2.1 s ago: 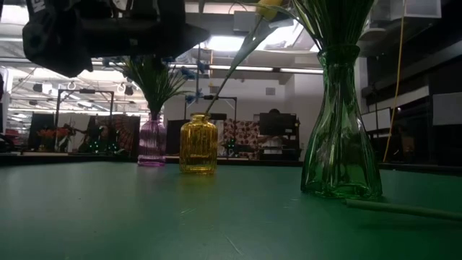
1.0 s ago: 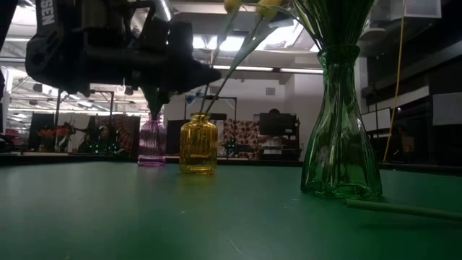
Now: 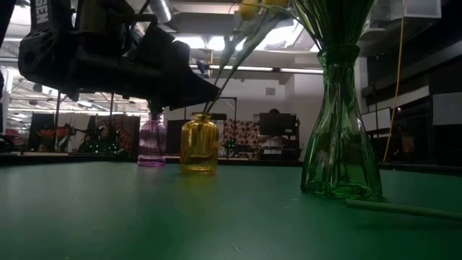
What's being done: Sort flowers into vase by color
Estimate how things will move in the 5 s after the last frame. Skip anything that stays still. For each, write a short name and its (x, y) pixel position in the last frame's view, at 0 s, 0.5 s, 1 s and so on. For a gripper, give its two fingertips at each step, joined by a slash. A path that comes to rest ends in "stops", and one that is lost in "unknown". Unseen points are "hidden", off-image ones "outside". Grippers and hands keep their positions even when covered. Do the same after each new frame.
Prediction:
yellow tulip: (238, 62) (234, 62) (230, 62) stops
yellow tulip: (406, 209) (406, 209) (406, 209) (406, 209) (406, 209) (408, 211) (419, 218) (431, 193) (421, 120) (416, 80) (411, 43)
robot's left gripper: (214, 97)/(220, 93) (209, 76)/(219, 69) (185, 61)/(197, 58) (160, 19)/(166, 4) outside (151, 3)/outside (151, 8)/outside stops
robot's right gripper: outside outside outside (442, 4)/(410, 10) outside outside outside outside outside outside outside

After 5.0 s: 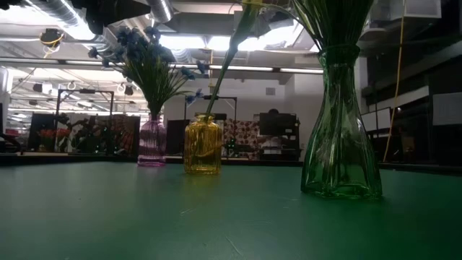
yellow tulip: (411, 43) (427, 18) (420, 14) hidden hidden hidden hidden hidden hidden hidden hidden
robot's left gripper: (151, 9)/outside (151, 9)/outside outside outside outside outside outside outside outside outside outside
robot's right gripper: outside (443, 5)/(442, 6) outside outside outside outside outside outside outside outside outside

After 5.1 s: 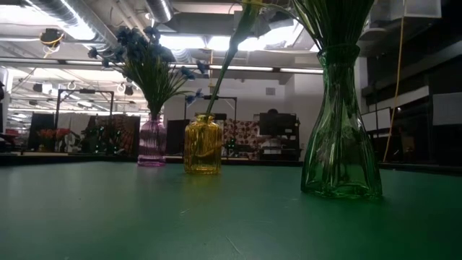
yellow tulip: hidden hidden hidden hidden (182, 30) (198, 40) (211, 46) (213, 49) (215, 51) (217, 54) (219, 56)
robot's left gripper: outside outside outside outside (190, 13)/(190, 13) (203, 35)/(203, 35) (219, 50)/(219, 50) (219, 45)/(219, 45) (220, 58)/(220, 58) (217, 79)/(217, 79) (216, 90)/(219, 88)

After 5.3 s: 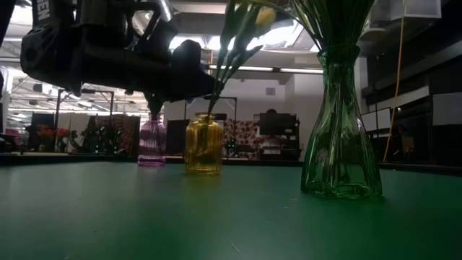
robot's left gripper: (214, 90)/(222, 87) (206, 83)/(218, 79) (195, 43)/(207, 35) outside outside outside outside outside outside outside outside

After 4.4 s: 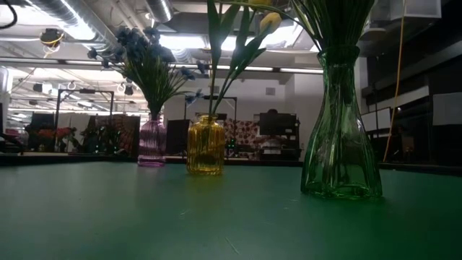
robot's left gripper: outside outside outside outside outside (80, 21)/(40, 1) (76, 26)/(35, 8) (76, 27)/(34, 9) (80, 29)/(40, 13) stops
robot's right gripper: outside outside outside outside (438, 9)/(418, 9) (410, 48)/(398, 41) outside/(437, 10) (391, 56)/(378, 50) (379, 67)/(368, 60) stops

